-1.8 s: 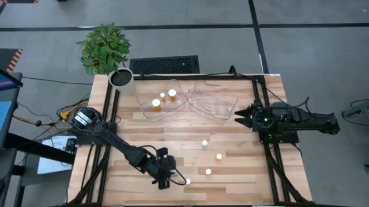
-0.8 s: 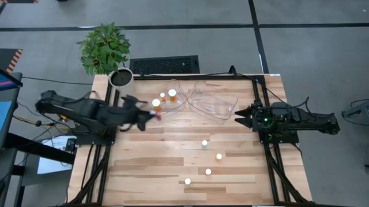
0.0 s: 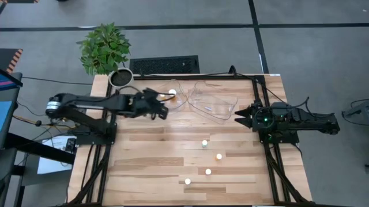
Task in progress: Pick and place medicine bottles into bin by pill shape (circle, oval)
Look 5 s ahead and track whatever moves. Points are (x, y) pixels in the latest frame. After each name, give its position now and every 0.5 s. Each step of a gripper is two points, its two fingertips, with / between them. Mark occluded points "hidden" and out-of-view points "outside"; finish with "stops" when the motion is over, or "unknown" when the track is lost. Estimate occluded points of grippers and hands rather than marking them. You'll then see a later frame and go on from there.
robot's left gripper: (160, 101)/(164, 103) (168, 98)/(172, 100) (169, 100)/(172, 101) (169, 101)/(173, 103) (170, 102)/(173, 104) (169, 101)/(176, 105) (174, 96)/(181, 101) (202, 111)/(205, 120) (209, 134)/(211, 143) (207, 138)/(208, 146) (205, 139)/(206, 147)

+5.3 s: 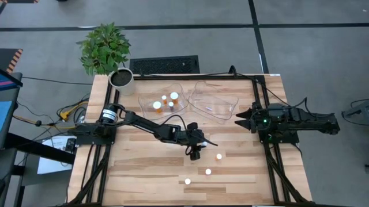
green medicine bottle: (205, 144) (204, 144) (205, 120) (202, 96) (205, 93) (210, 94) (212, 95) (214, 99) (214, 103) hidden hidden
robot's left gripper: (205, 141)/(205, 146) (205, 142)/(205, 146) (207, 121)/(208, 125) (200, 87)/(202, 90) (205, 91)/(208, 93) (208, 92)/(210, 95) (213, 92)/(215, 95) (215, 97)/(216, 100) (214, 101)/(215, 104) (212, 100)/(215, 105) (215, 93)/(219, 100)

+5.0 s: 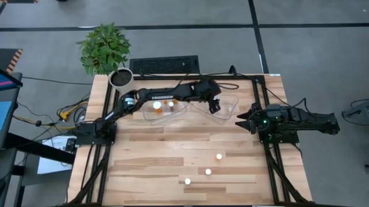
small orange medicine bottle: (219, 158) (219, 158) (219, 158) (219, 158) (219, 158) (218, 158) (217, 145) (213, 105) hidden hidden hidden
robot's left gripper: (215, 93)/(219, 100) (220, 116)/(221, 124) (224, 142)/(224, 151) (224, 153)/(223, 162) (222, 152)/(221, 161) (220, 154)/(220, 159) (220, 150)/(220, 154) (215, 101)/(217, 105) (211, 88)/(213, 91) (210, 91)/(213, 93) (209, 93)/(212, 95)

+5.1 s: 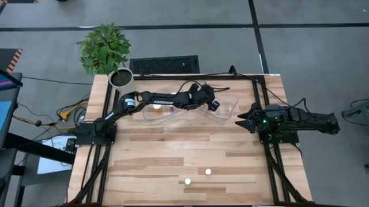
small orange medicine bottle: hidden (221, 98) (225, 108) (223, 110) hidden hidden hidden hidden hidden hidden (215, 110)
robot's left gripper: (209, 93)/(212, 95) (219, 92)/(222, 95) (226, 104)/(227, 108) (222, 108)/(224, 112) (218, 104)/(220, 108) (216, 106)/(218, 109) (216, 106)/(218, 111) (216, 106)/(218, 111) (217, 108)/(218, 113) (215, 135)/(214, 142) (207, 165)/(201, 174)

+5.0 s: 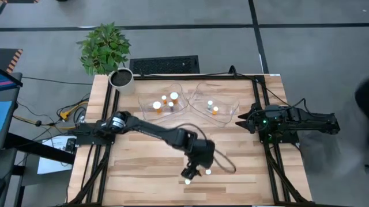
pale medicine bottle with white cap: (208, 172) (208, 172) (208, 172) (208, 172) (208, 172) (208, 172) (211, 139) (215, 105) (219, 99) (220, 100) (219, 103)
robot's left gripper: (206, 166)/(201, 175) (211, 170)/(206, 179) (212, 167)/(208, 177) (211, 169)/(208, 176) (211, 169)/(208, 176) (209, 171)/(208, 175) (214, 147)/(214, 151) (214, 94)/(216, 98) (222, 94)/(224, 97) (220, 97)/(222, 101) (219, 101)/(221, 104)

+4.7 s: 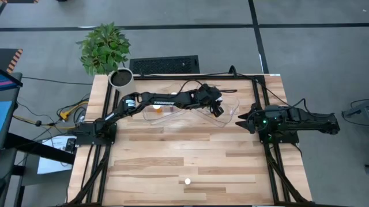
robot's left gripper: (219, 97)/(221, 101) (219, 101)/(221, 104) (217, 102)/(219, 105) (217, 101)/(219, 104) (217, 101)/(219, 105) (217, 102)/(219, 105) (217, 102)/(219, 105) (217, 101)/(220, 106) (218, 95)/(221, 101) (205, 131)/(204, 139) (189, 173)/(187, 181)

